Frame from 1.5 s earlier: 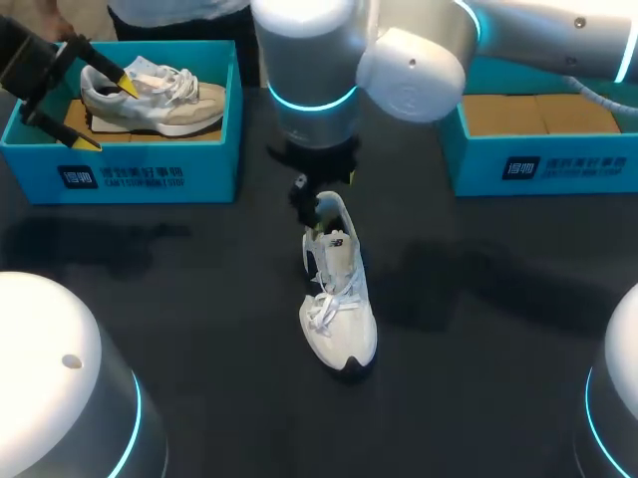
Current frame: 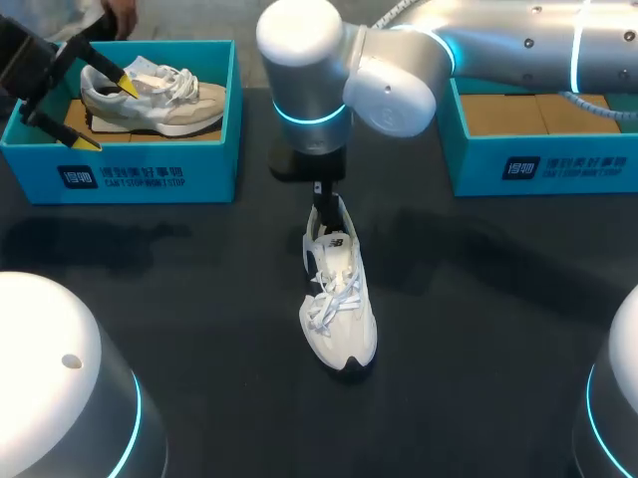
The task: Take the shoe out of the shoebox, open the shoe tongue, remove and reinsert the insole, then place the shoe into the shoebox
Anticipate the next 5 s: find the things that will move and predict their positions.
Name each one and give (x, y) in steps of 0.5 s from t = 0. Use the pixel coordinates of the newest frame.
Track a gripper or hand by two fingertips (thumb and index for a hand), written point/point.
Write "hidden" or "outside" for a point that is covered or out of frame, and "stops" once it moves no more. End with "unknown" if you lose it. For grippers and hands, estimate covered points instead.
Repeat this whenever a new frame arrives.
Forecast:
white sneaker: (338, 287) (338, 278) (338, 270) (338, 262) (352, 221) (360, 198) (375, 191) (436, 158) (455, 145) (474, 133) (520, 122)
hand on the right: (116, 26)/(124, 39) (109, 27)/(119, 39) (102, 28)/(114, 39) (95, 29)/(109, 39) (95, 26)/(109, 37) (102, 18)/(112, 29) (115, 9)/(120, 16) (121, 15)/(126, 23) (124, 11)/(129, 19) (127, 8)/(132, 15) (128, 7)/(134, 14)
robot's right gripper: (334, 222)/(335, 181) (335, 216)/(335, 197) (333, 213)/(334, 207) (327, 187)/(327, 181) (346, 137)/(346, 130) (345, 117)/(346, 110) (355, 113)/(355, 106) (421, 78)/(421, 72) (461, 58)/(461, 52) (461, 56)/(461, 50) (507, 48)/(506, 42)

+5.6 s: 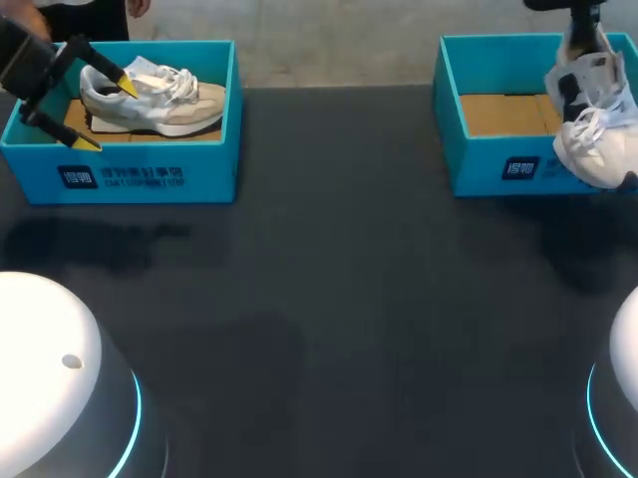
white sneaker: (598, 113) (594, 110) (621, 105) (634, 103) (623, 91) (605, 71) (590, 60) (583, 57) (576, 54) (572, 64) (566, 76)
hand on the left: (50, 37)/(42, 48) (56, 36)/(48, 47) (56, 35)/(47, 46) (56, 34)/(48, 45) (66, 34)/(56, 44) (70, 38)/(59, 46) outside outside (55, 40)/(44, 48) (80, 34)/(70, 45) (99, 31)/(89, 43)
hand on the right: (130, 9)/(136, 17) (132, 8)/(138, 16) (131, 8)/(137, 16) (129, 7)/(135, 15) (140, 3)/(146, 9) outside (91, 5)/(101, 13) (102, 7)/(112, 15) (113, 9)/(124, 17) outside outside
robot's right gripper: (583, 46)/(583, 40) (583, 44)/(584, 38) (610, 41)/(610, 35) outside outside outside outside outside outside outside outside

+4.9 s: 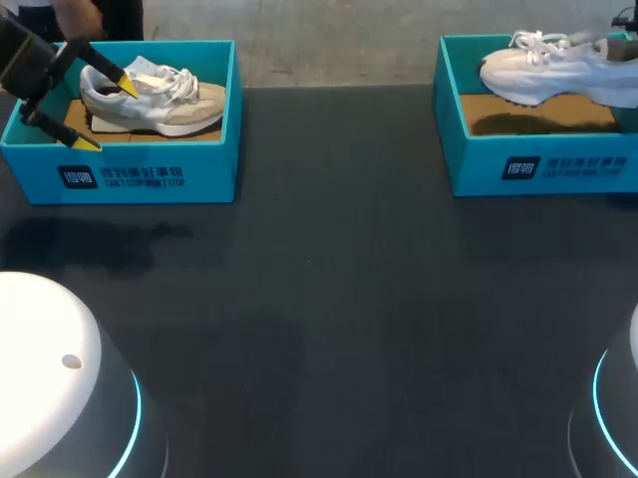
white sneaker: (568, 72) (559, 92) (555, 104) (552, 105) (551, 104) (557, 108) (558, 114) (559, 124) (559, 134) (560, 139) (561, 140)
hand on the left: (100, 30)/(91, 43) (96, 31)/(86, 43) (94, 31)/(84, 43) (94, 31)/(84, 43) (95, 31)/(85, 43) (95, 31)/(85, 43) (95, 31)/(85, 43) (95, 31)/(85, 43) (95, 31)/(85, 43) (103, 28)/(93, 40) (123, 19)/(113, 31)
robot's right gripper: outside outside (632, 106)/outside (628, 109)/(635, 109) (629, 104)/(636, 104) outside outside outside outside (636, 141)/outside (627, 126)/outside

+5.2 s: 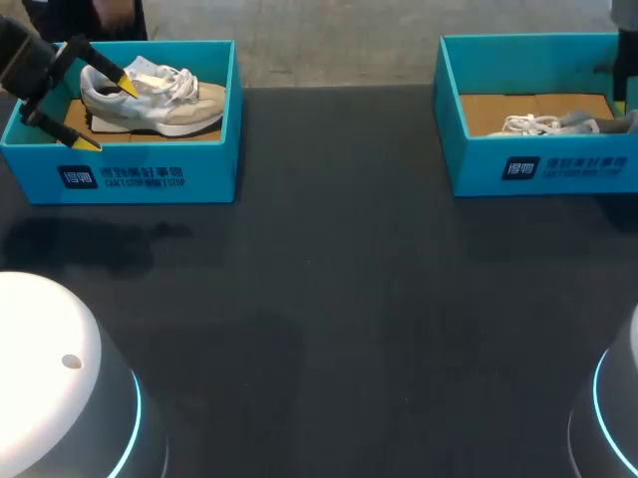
hand on the left: (132, 16)/(121, 28) outside outside outside outside (127, 22)/(117, 31) (223, 18)/(211, 26) (274, 10)/(263, 15) outside outside (266, 3)/(258, 7)
robot's left gripper: (136, 100)/(102, 146) (136, 100)/(102, 146) (136, 100)/(102, 146) (136, 100)/(102, 146) (136, 100)/(102, 146) (135, 100)/(102, 146) (109, 86)/(74, 129) (103, 67)/(62, 101) (97, 61)/(49, 76) (100, 61)/(52, 67) (100, 62)/(52, 68)
robot's right gripper: (626, 109)/outside (609, 92)/(631, 91) (602, 93)/outside (596, 116)/outside (593, 132)/outside (592, 138)/outside stops

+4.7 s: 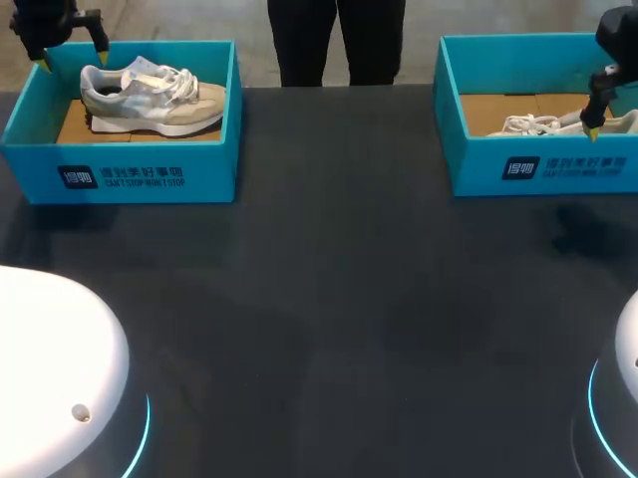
beige and white sneaker: (151, 101) (151, 101) (151, 101) (151, 101) (151, 101) (151, 101) (151, 101) (148, 97) (142, 79) (134, 38) (127, 7)
robot's left gripper: (100, 62)/(52, 68) (98, 63)/(49, 69) (84, 67)/(38, 66) (93, 69)/(50, 68) (102, 77)/(69, 75) (102, 90)/(74, 89) (97, 98)/(79, 97) (90, 99)/(82, 99) (81, 85)/(74, 84) (64, 38)/(57, 37) (50, 1)/outside

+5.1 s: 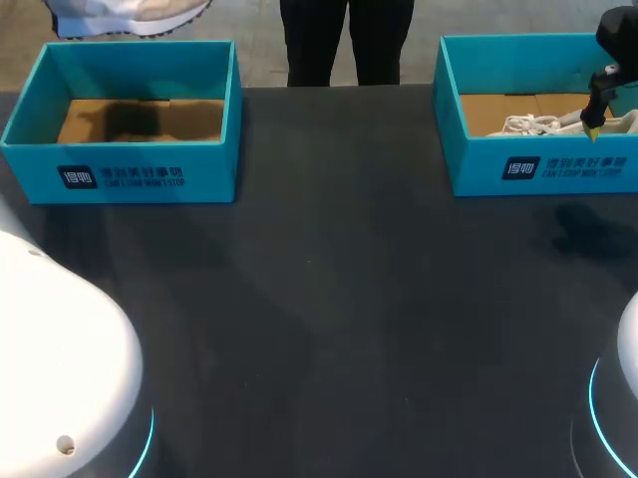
beige and white sneaker: (126, 3) (125, 2) (134, 4) (159, 28) (187, 58) (214, 88) (256, 128) (303, 173) (325, 212) (331, 250) (336, 283)
hand on the left: outside outside outside outside outside outside outside (297, 3)/(289, 7) (299, 7)/(291, 13) (304, 11)/(296, 21) (318, 14)/(307, 27)
robot's left gripper: outside outside outside (77, 30)/(68, 28) (99, 62)/(90, 61) (124, 95)/(115, 94) (159, 136)/(148, 135) (200, 173)/(190, 172) (223, 205)/(213, 203) (231, 245)/(222, 244) (244, 277)/(235, 276)

